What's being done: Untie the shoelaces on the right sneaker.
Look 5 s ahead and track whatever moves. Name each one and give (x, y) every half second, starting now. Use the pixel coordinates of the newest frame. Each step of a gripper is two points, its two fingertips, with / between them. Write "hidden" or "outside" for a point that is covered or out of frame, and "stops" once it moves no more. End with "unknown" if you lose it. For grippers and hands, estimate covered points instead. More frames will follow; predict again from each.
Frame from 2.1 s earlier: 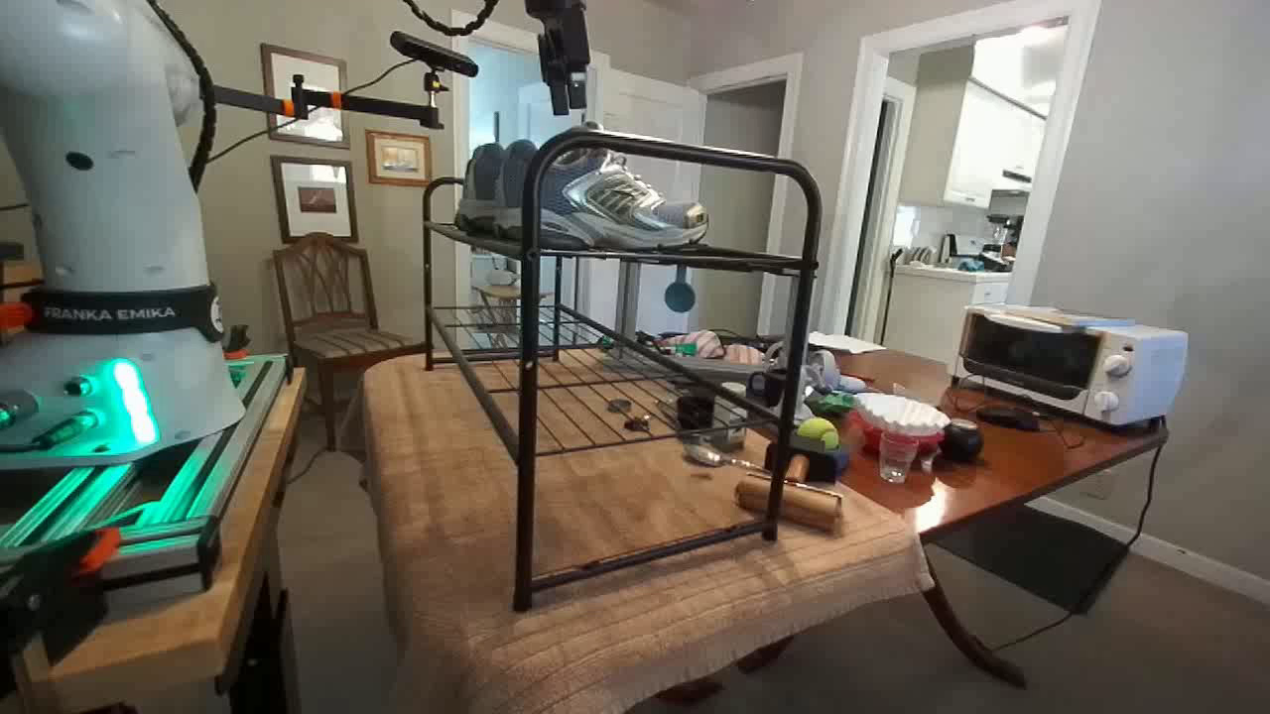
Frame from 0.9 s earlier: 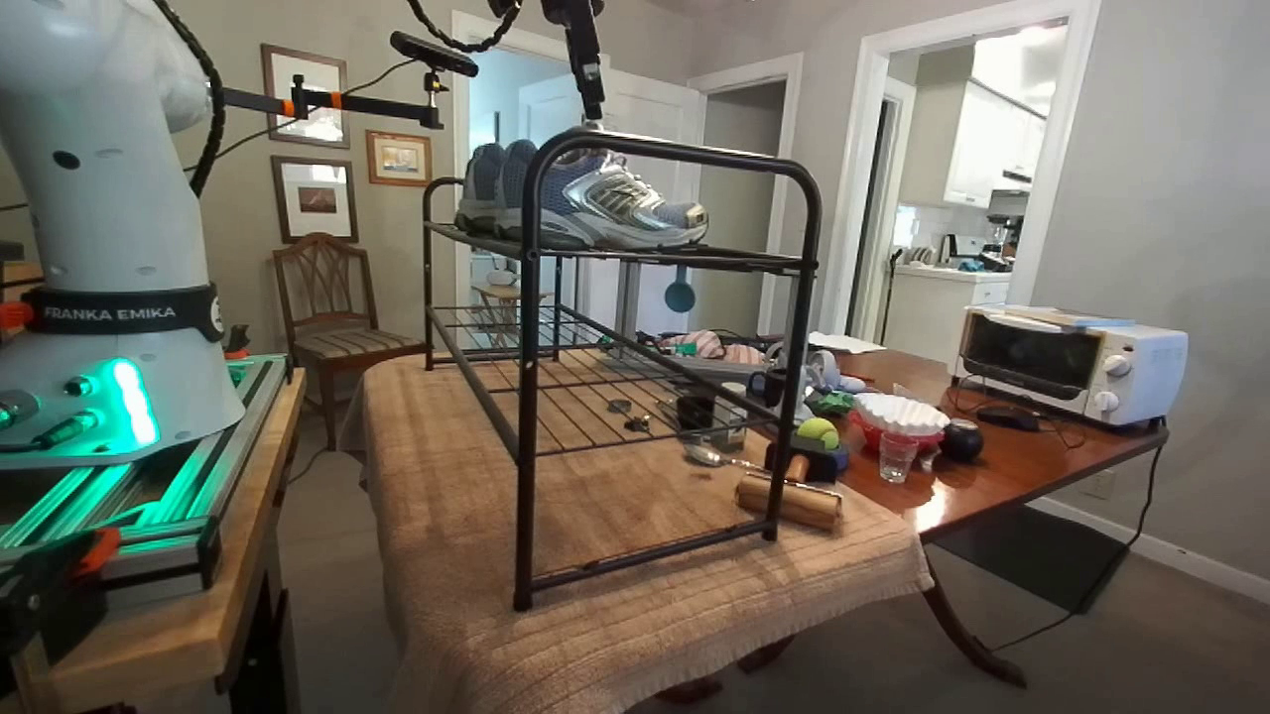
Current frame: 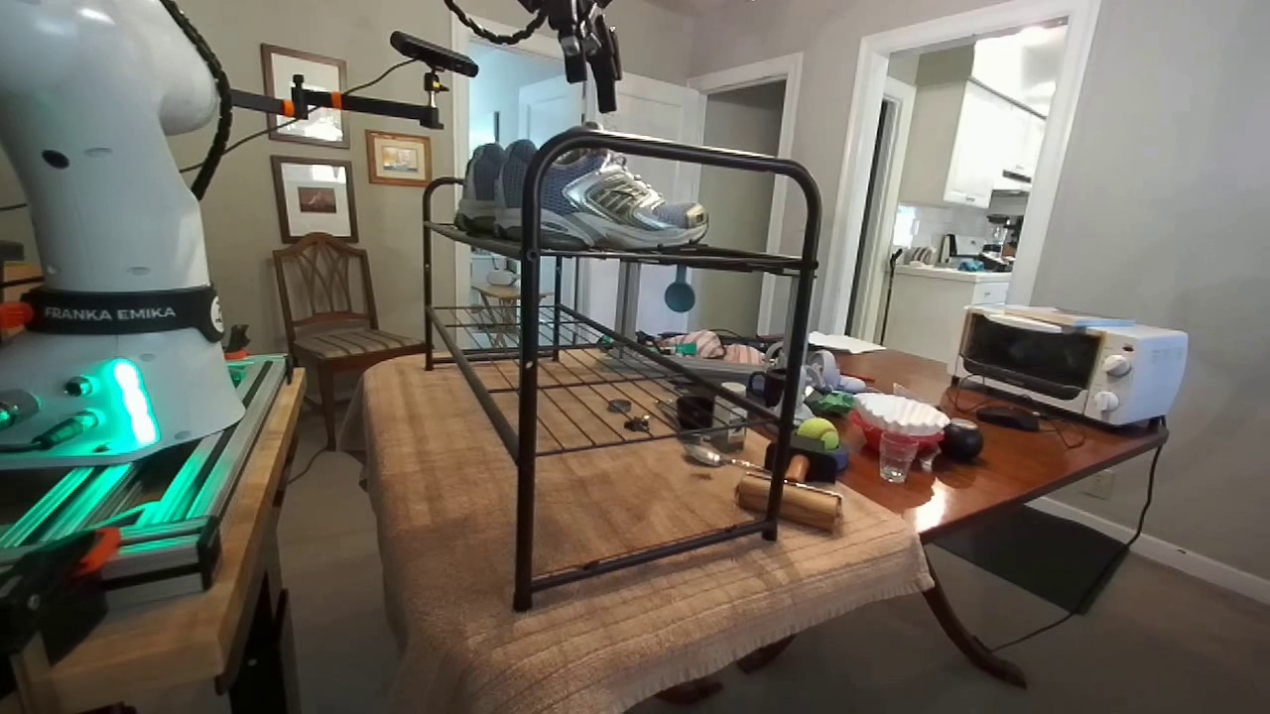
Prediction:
gripper: (580, 83)/(607, 112) (594, 77)/(618, 107) (586, 80)/(610, 110) (561, 89)/(582, 120) (592, 96)/(599, 121) (583, 111)/(587, 136) (557, 111)/(564, 142) (556, 112)/(563, 148) (557, 131)/(561, 155) (560, 147)/(561, 151) (579, 130)/(579, 131)

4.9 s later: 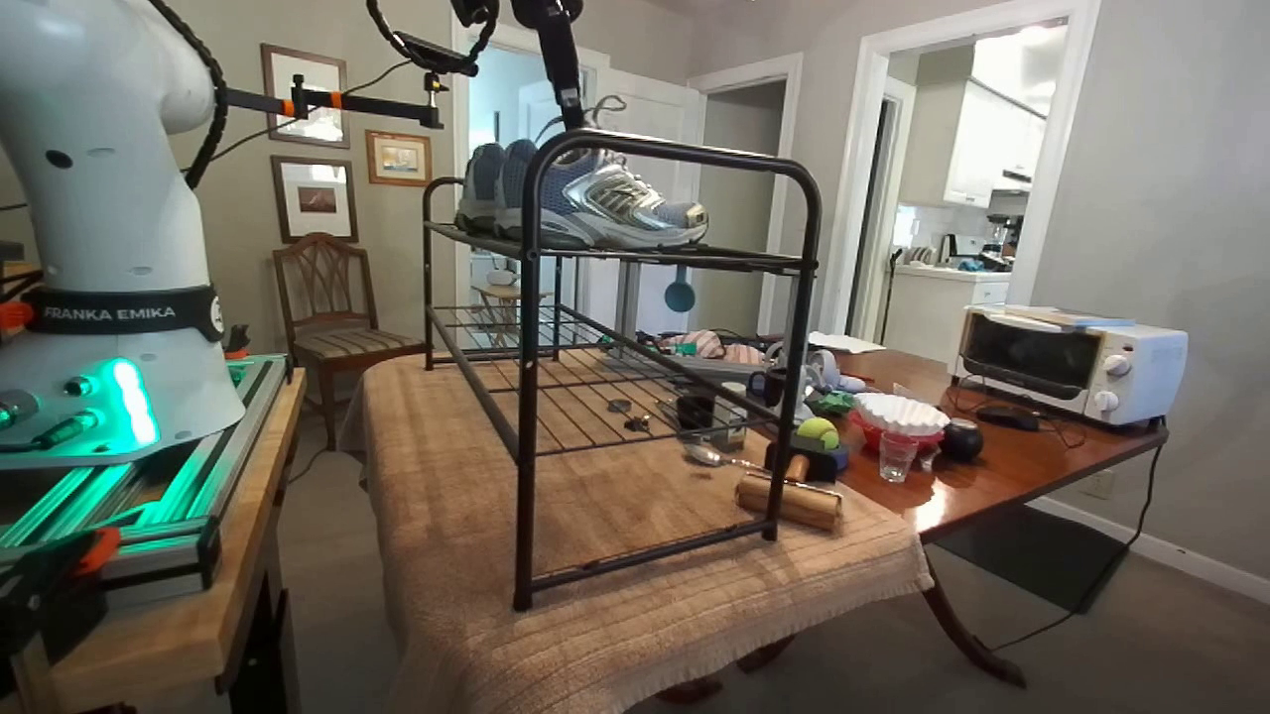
white shoelace: (593, 135) (587, 129) (592, 135) (607, 154) stops
gripper: (577, 133)/(577, 134) (575, 116)/(575, 117) (581, 97)/(573, 104) (590, 64)/(590, 90) (579, 90)/(610, 109) (581, 130)/(634, 140) (603, 166)/(634, 170) (632, 139)/(632, 139) (627, 112)/(656, 115) (622, 105)/(653, 101) (598, 115)/(617, 98)

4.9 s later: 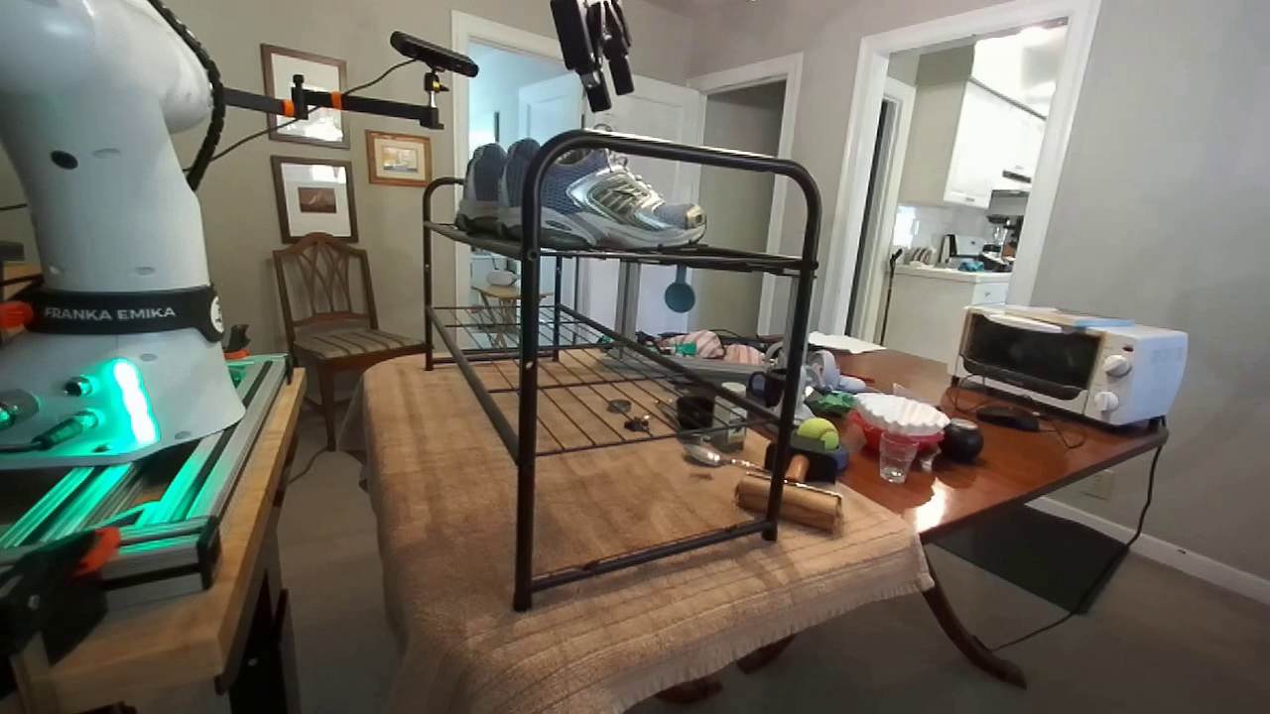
gripper: (604, 112)/(625, 98) (595, 125)/(611, 105) (597, 134)/(609, 110) (608, 146)/(621, 118) (616, 153)/(627, 123) (621, 162)/(632, 129) (649, 132)/(660, 94) (666, 93)/(677, 53) (635, 108)/(648, 86) (599, 76)/(606, 81) (583, 54)/(574, 71)

